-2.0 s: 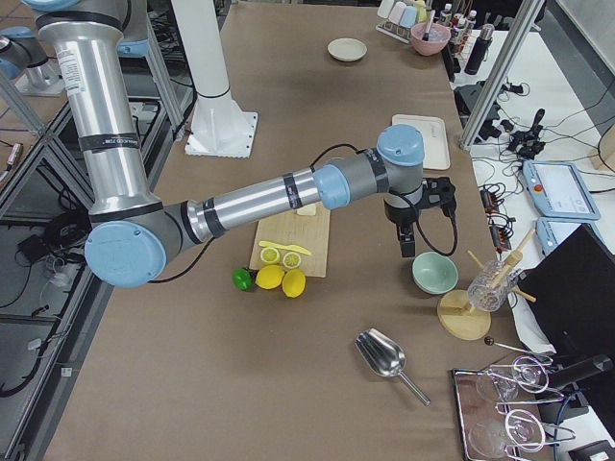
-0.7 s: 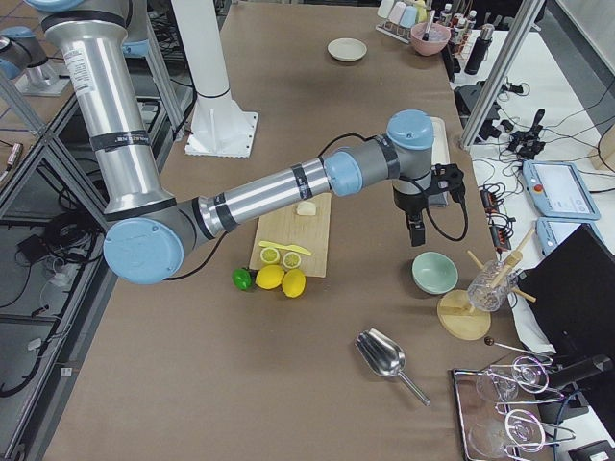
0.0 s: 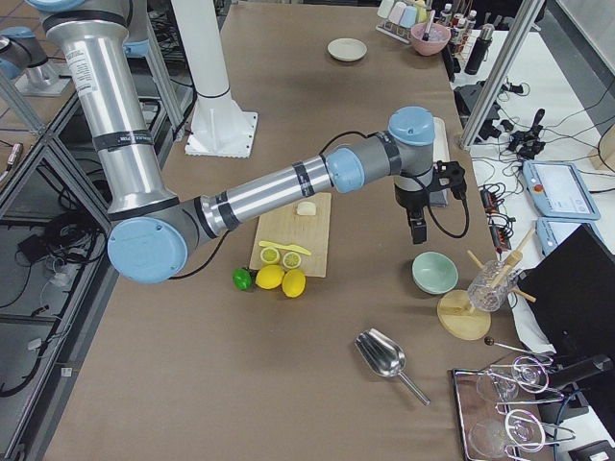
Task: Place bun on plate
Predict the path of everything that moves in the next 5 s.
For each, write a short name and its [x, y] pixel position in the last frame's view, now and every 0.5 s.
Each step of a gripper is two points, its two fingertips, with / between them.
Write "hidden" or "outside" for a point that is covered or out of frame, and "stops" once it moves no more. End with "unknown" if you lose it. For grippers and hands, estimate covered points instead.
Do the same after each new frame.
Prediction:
round cream plate: [347, 49] [347, 49] [347, 49] [347, 49] [347, 49] [347, 49] [347, 49] [354, 50] [363, 53] [370, 63] [372, 79]
left gripper: outside outside outside outside [357, 38]/[360, 38] [356, 40]/[359, 40] [355, 44]/[358, 43] [361, 42]/[364, 40] [369, 41]/[372, 39] [374, 51]/[376, 49] [375, 67]/[375, 64]

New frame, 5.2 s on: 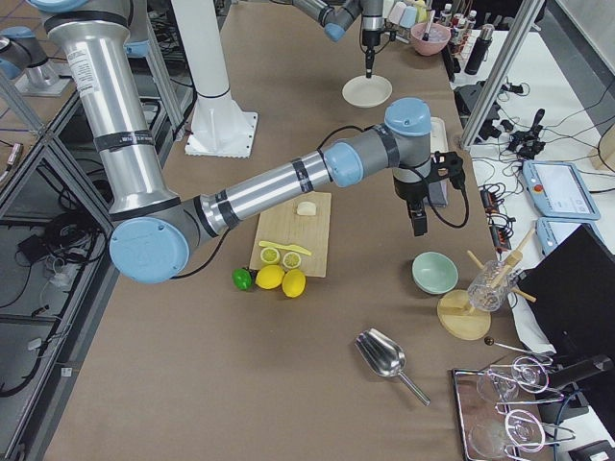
round cream plate: [367, 91] [343, 121] [334, 132] [329, 139] stops
right gripper: [420, 236]/[419, 231] [422, 240]/[421, 235] [421, 242]/[420, 237] [414, 242]/[413, 237] [386, 231]/[385, 226] [358, 220]/[357, 216] [332, 211]/[332, 206] [322, 213]/[322, 206] [312, 214]/[311, 206] [310, 211]/[310, 202] [314, 205]/[314, 197]
left gripper: [369, 79]/[369, 75] [345, 109]/[345, 105] [342, 110]/[342, 107] [345, 103]/[345, 99] [362, 78]/[362, 74] [380, 53]/[380, 49] [395, 31]/[395, 27] stops

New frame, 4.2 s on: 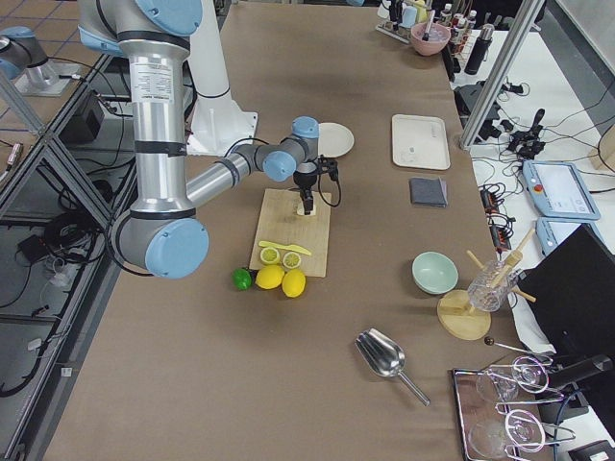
small pale bun: [307, 208] [311, 204] [315, 200] [321, 189] [337, 150] [342, 130] [338, 128] [335, 134] stops
right gripper: [308, 214]/[307, 206] [312, 208]/[312, 200] [315, 202]/[316, 195] [320, 190]/[323, 183] [337, 151]/[340, 145] [341, 131]/[346, 125] [337, 128]/[342, 123] [335, 131]/[340, 127] [346, 137]/[351, 133] [371, 147]/[377, 142] [396, 156]/[403, 151]
left gripper: [396, 31]/[396, 27] [396, 31]/[396, 27] [396, 31]/[396, 27] [396, 30]/[396, 27] [396, 29]/[397, 26] [397, 25]/[399, 23] [398, 21]/[401, 19] [398, 18]/[401, 16] [399, 16]/[402, 14] outside outside

